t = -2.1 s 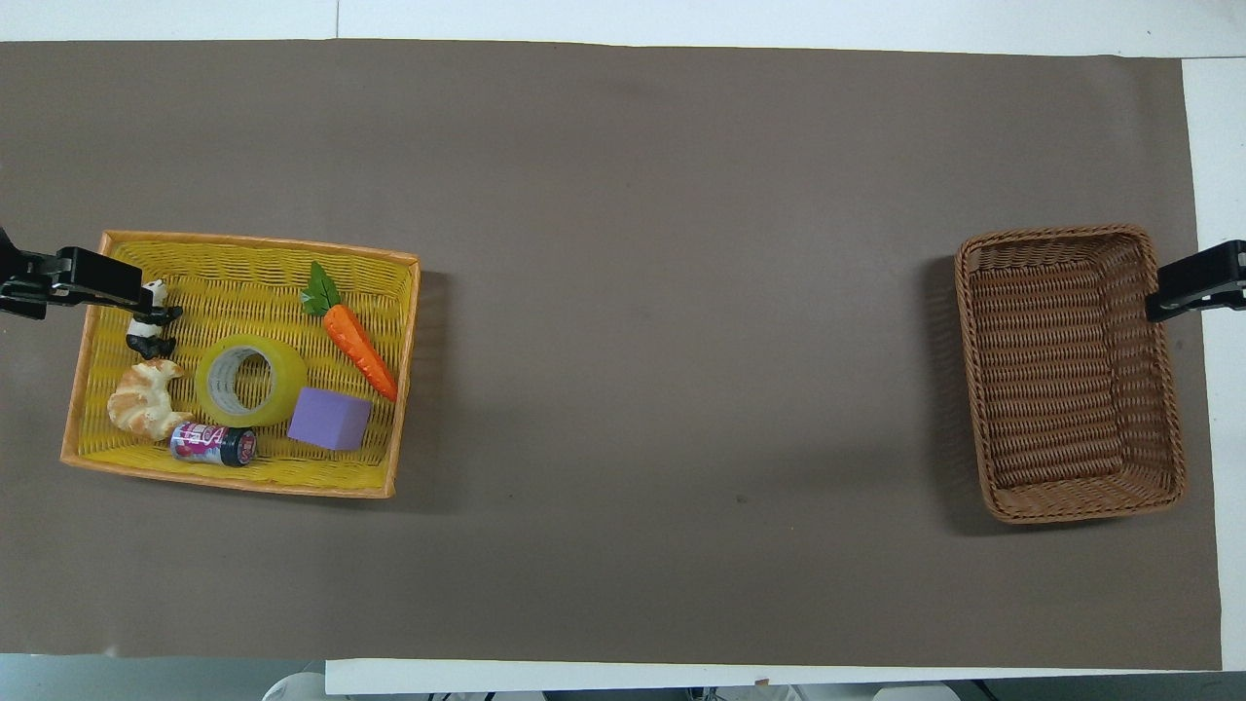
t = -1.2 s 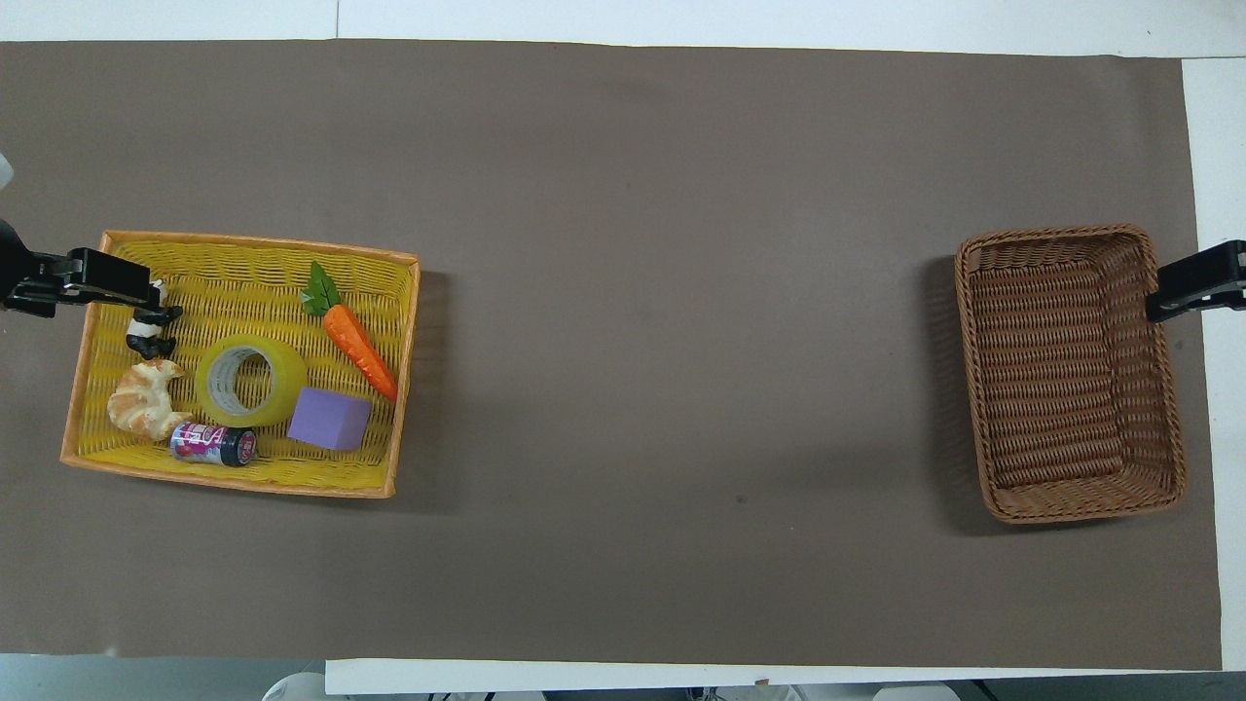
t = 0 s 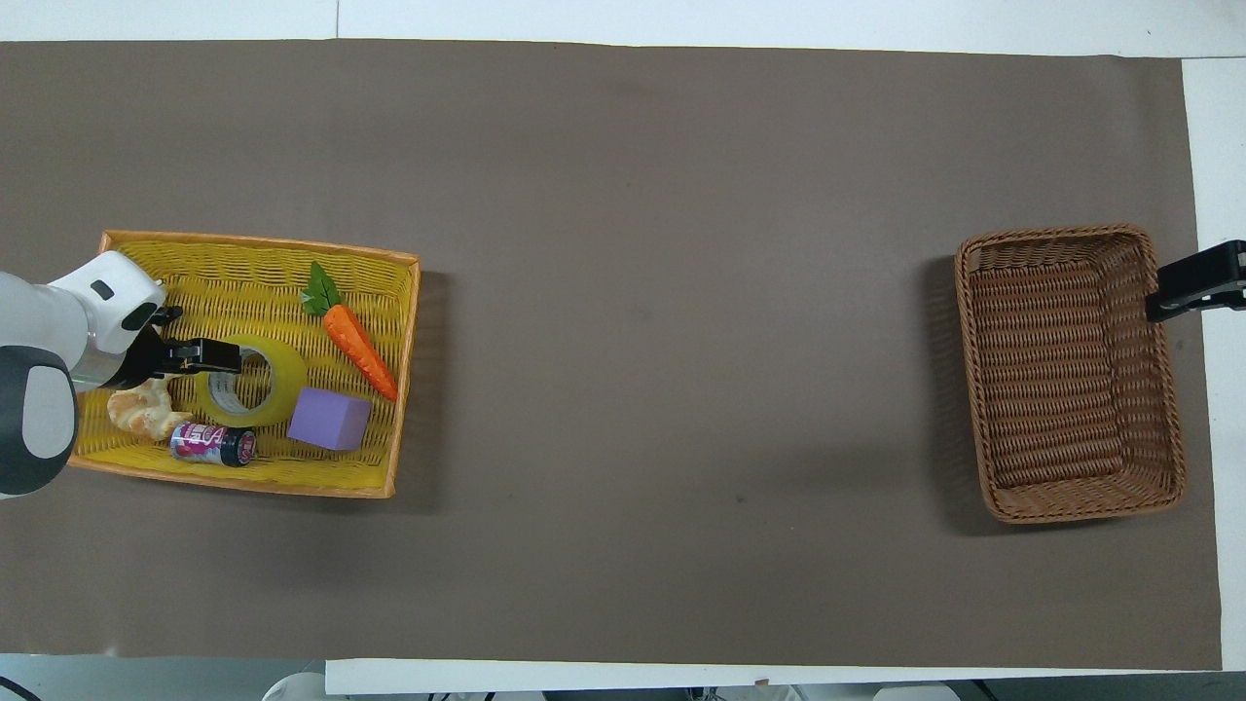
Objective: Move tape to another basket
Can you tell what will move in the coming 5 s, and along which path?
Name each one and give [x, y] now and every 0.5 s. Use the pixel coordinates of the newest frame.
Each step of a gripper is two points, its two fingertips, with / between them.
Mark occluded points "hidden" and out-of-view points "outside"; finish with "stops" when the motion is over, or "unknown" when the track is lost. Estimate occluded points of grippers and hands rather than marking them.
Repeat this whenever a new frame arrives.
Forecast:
yellow tape roll: [251, 380] [251, 380] [251, 380] [235, 348] [295, 252] [469, 204] [555, 218] [584, 238] [585, 239] [581, 247] [579, 258]
robot's left gripper: [232, 363]/[159, 369] [244, 380]/[178, 382] [244, 387]/[209, 388] [218, 368]/[201, 368] [260, 268]/[242, 272] [462, 213]/[446, 223] [536, 236]/[520, 245] [561, 255]/[544, 262] [561, 258]/[544, 264] [558, 269]/[540, 275] [554, 275]/[537, 281]
robot's right gripper: outside/[1154, 309] outside/[1154, 309] outside/[1154, 309] outside/[1154, 309] outside/[1154, 309] outside/[1154, 309] outside/[1150, 310] [1207, 321]/[1114, 315] [1079, 332]/[1030, 314] [901, 267]/[879, 237] [731, 246]/[699, 213]

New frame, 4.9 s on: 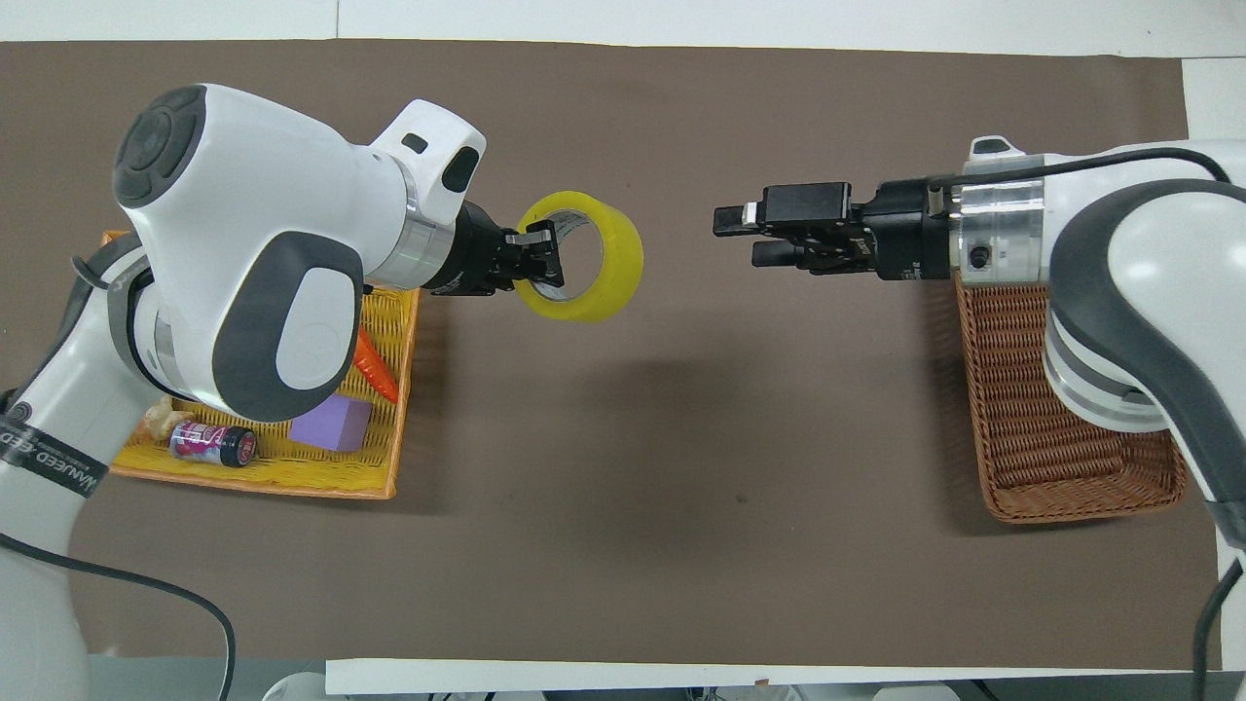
yellow tape roll: [578, 257] [580, 259] [580, 260] [577, 263] [573, 264] [578, 262] [656, 264] [894, 280] [1037, 332] [1060, 378] [1058, 390]
robot's left gripper: [554, 274]/[537, 280] [556, 277]/[538, 283] [556, 278]/[539, 284] [554, 283]/[536, 288] [550, 283]/[532, 288] [566, 273]/[509, 291] [397, 249]/[312, 280] [144, 270]/[48, 284] [110, 276]/[9, 286] stops
robot's right gripper: [750, 252]/[716, 222] [688, 259]/[650, 222] [655, 267]/[610, 236] [636, 274]/[599, 253] [630, 273]/[604, 259] [632, 272]/[606, 258] [675, 262]/[650, 247] [935, 267]/[924, 251] [1104, 344]/[1099, 335] [1100, 382]/[1095, 379] [1101, 391]/[1091, 392]

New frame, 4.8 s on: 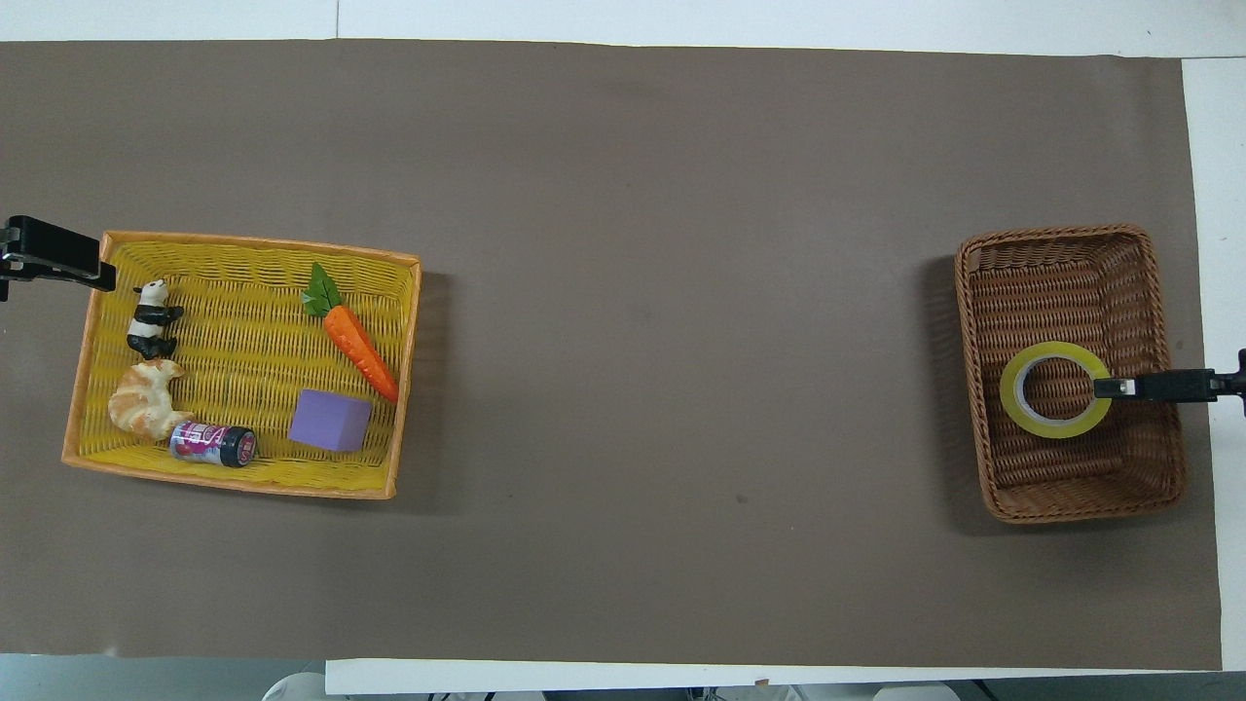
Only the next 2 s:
robot's right gripper: [1094, 389]/[1088, 389] [1141, 380]/[1119, 386] [1216, 323]/[1160, 338] outside/[1180, 343] outside/[1211, 334]

